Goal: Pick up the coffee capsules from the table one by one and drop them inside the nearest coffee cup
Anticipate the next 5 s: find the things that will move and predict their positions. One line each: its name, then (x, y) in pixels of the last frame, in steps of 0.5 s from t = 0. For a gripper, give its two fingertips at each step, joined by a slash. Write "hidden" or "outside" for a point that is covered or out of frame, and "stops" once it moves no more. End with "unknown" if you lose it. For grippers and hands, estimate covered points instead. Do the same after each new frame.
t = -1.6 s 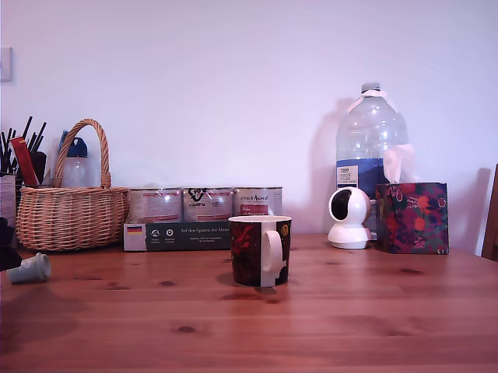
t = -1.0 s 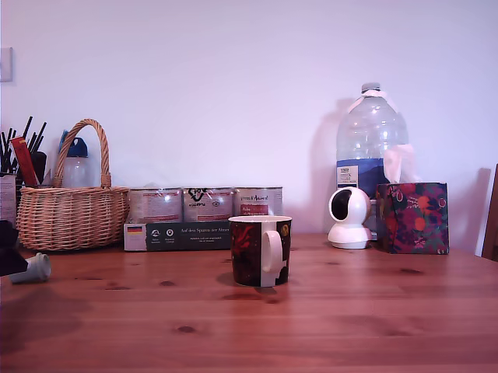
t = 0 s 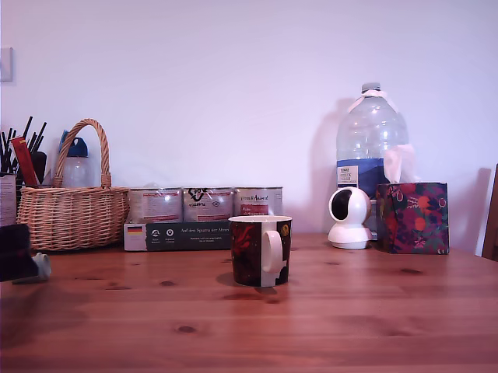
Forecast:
pale green coffee capsule: (30, 269) (27, 269) (24, 270) (27, 270) (47, 259) (81, 233) (117, 202) (145, 184) (160, 182) (183, 120) (210, 115)
black robot gripper: (38, 272)/(36, 264) (43, 271)/(35, 265) (48, 269)/(34, 266) (54, 270)/(42, 268) (76, 261)/(64, 258) (109, 235)/(95, 236) (144, 204)/(128, 210) (172, 185)/(154, 194) (188, 183)/(168, 194) (209, 121)/(186, 135) (234, 116)/(210, 130)

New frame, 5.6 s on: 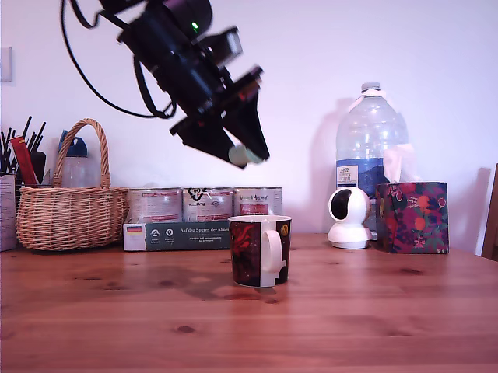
pale green coffee capsule: (246, 154) (247, 186) (249, 204) (251, 200) hidden hidden hidden hidden hidden hidden hidden
black robot gripper: (267, 157)/(244, 167) (267, 194)/(243, 199) (268, 214)/(243, 216) (269, 209)/(245, 211) (257, 195)/(236, 197) (245, 181)/(227, 183) (233, 166)/(218, 169) (150, 162)/(137, 167) (67, 159)/(57, 166) (17, 156)/(9, 165) outside

